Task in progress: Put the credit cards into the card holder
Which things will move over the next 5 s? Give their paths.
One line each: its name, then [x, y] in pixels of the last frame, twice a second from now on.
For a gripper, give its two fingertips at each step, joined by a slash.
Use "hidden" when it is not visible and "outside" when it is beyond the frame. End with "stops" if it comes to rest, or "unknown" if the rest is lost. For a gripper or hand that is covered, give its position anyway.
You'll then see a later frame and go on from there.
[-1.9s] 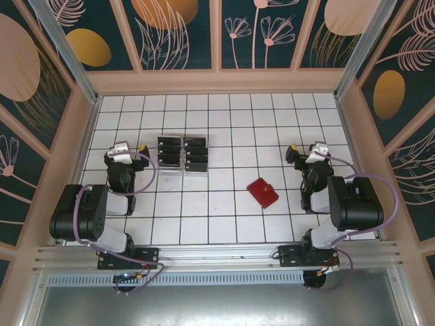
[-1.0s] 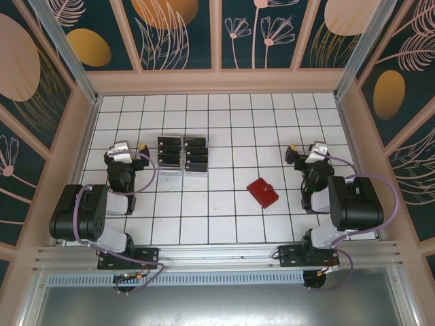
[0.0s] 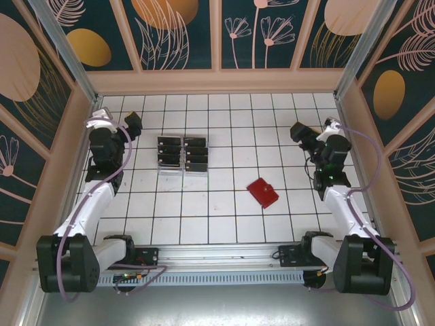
red card holder wallet: [262, 193] [262, 193] [258, 193] [239, 194] [234, 195] [232, 196] [233, 195] [235, 193] [238, 192] stops
robot's left gripper: [108, 122]/[131, 113] [137, 144]/[157, 136] [159, 151]/[179, 145] [169, 153]/[189, 149] [170, 153]/[189, 147] [171, 153]/[190, 148] [171, 154]/[190, 147] [173, 156]/[192, 149] [176, 158]/[196, 152] stops
robot's right gripper: [296, 123]/[309, 129] [268, 171]/[282, 178] [259, 182]/[273, 189] [231, 183]/[242, 189] [231, 188]/[245, 192] [231, 186]/[245, 183] [234, 190]/[244, 187] [244, 190]/[249, 192] [238, 179]/[249, 182] [238, 182]/[248, 182] [238, 187]/[247, 185]

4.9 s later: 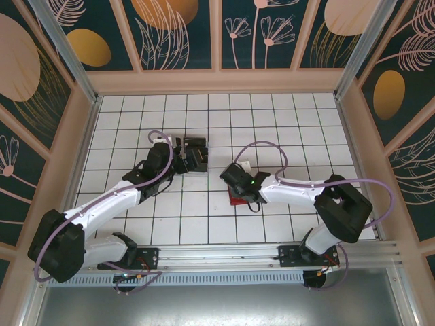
red card holder wallet: [239, 191] [239, 191] [239, 191] [240, 191] [241, 191] [242, 191] [242, 191] [242, 191] [233, 192] [225, 193] [222, 194]
robot's left gripper: [177, 160]/[197, 154] [178, 161]/[198, 156] [180, 160]/[200, 154] [180, 161]/[200, 155] [180, 159]/[200, 154] [181, 161]/[201, 156] [183, 176]/[203, 172] [182, 177]/[202, 172] [179, 177]/[200, 172] [173, 178]/[194, 173] [145, 153]/[166, 144]
robot's right gripper: [237, 186]/[246, 185] [240, 187]/[248, 186] [239, 188]/[248, 186] [240, 188]/[248, 186] [242, 189]/[247, 188] [243, 189]/[243, 189] [233, 190]/[236, 190] [251, 182]/[262, 184] [244, 188]/[250, 189] [228, 195]/[234, 195] [227, 185]/[237, 186]

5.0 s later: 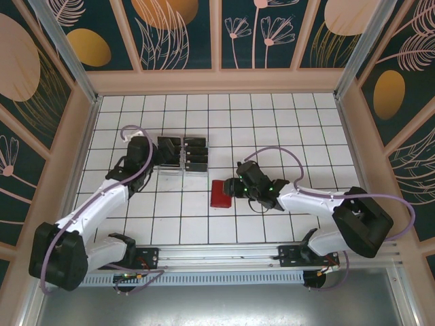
clear stand with black cards: [183, 156] [183, 156] [183, 156] [183, 156] [190, 151] [214, 143] [225, 139] stops
robot's left gripper: [146, 154]/[167, 144] [146, 146]/[165, 138] [149, 149]/[167, 140] [156, 149]/[173, 141] [165, 149]/[180, 142] [189, 141]/[205, 136] [200, 138]/[216, 134] [186, 130]/[204, 123] [170, 160]/[190, 152] stops
robot's right gripper: [227, 186]/[238, 186] [209, 169]/[222, 168] [205, 170]/[218, 169] [206, 169]/[219, 167] [216, 161]/[229, 161] [239, 153]/[251, 155] [249, 151]/[261, 153] [232, 163]/[244, 163] [224, 191]/[234, 188] [222, 193]/[232, 190] [227, 191]/[228, 191]

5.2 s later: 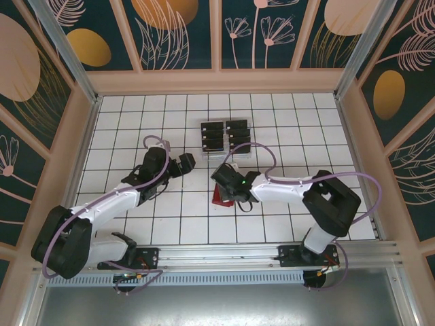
red card holder wallet: [225, 193] [217, 193] [214, 193] [213, 192] [213, 192] [218, 194] stops
robot's left gripper: [172, 165]/[191, 158] [177, 178]/[197, 174] [180, 187]/[202, 187] [182, 191]/[205, 194] [182, 191]/[205, 194] [184, 192]/[207, 192] [187, 181]/[210, 180] [174, 174]/[196, 170] stops
robot's right gripper: [229, 190]/[229, 190] [221, 190]/[221, 190] [217, 190]/[217, 190] [217, 190]/[217, 190] [227, 192]/[227, 192] [241, 192]/[241, 192] [230, 187]/[238, 187] [222, 190]/[231, 190] [223, 191]/[233, 191] [221, 191]/[231, 191] [221, 192]/[230, 192]

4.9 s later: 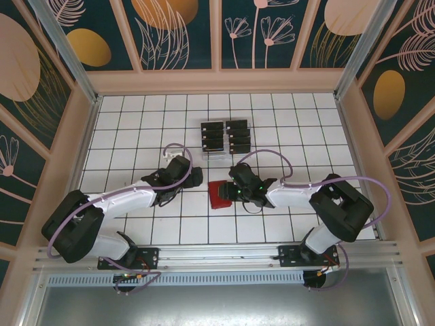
red card holder wallet: [220, 194] [215, 195] [211, 194] [205, 196] [202, 195] [207, 189] [212, 188] [211, 188] [210, 187] [206, 189] [206, 189]
robot's left gripper: [174, 175]/[197, 172] [173, 174]/[196, 171] [163, 165]/[185, 160] [158, 161]/[180, 154] [160, 164]/[181, 158] [163, 165]/[184, 159] [170, 172]/[191, 167] [178, 175]/[200, 172] [179, 183]/[201, 182] [168, 194]/[191, 192] [169, 188]/[192, 187]
robot's right gripper: [222, 191]/[232, 192] [217, 191]/[224, 192] [204, 188]/[212, 188] [184, 194]/[194, 193] [184, 193]/[196, 192] [188, 184]/[200, 184] [195, 184]/[206, 184] [214, 177]/[224, 178] [217, 181]/[226, 182] [227, 185]/[235, 186] [223, 181]/[231, 182]

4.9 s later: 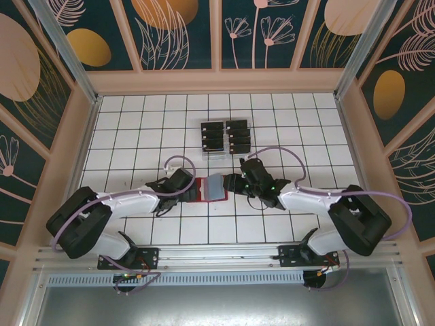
robot's right gripper: [225, 181]/[234, 183] [216, 181]/[226, 183] [211, 183]/[221, 184] [212, 186]/[223, 187] [205, 183]/[216, 185] [201, 181]/[211, 184] [197, 180]/[207, 184] [196, 179]/[205, 184] [196, 179]/[205, 184] [196, 178]/[205, 183] [203, 173]/[211, 178]

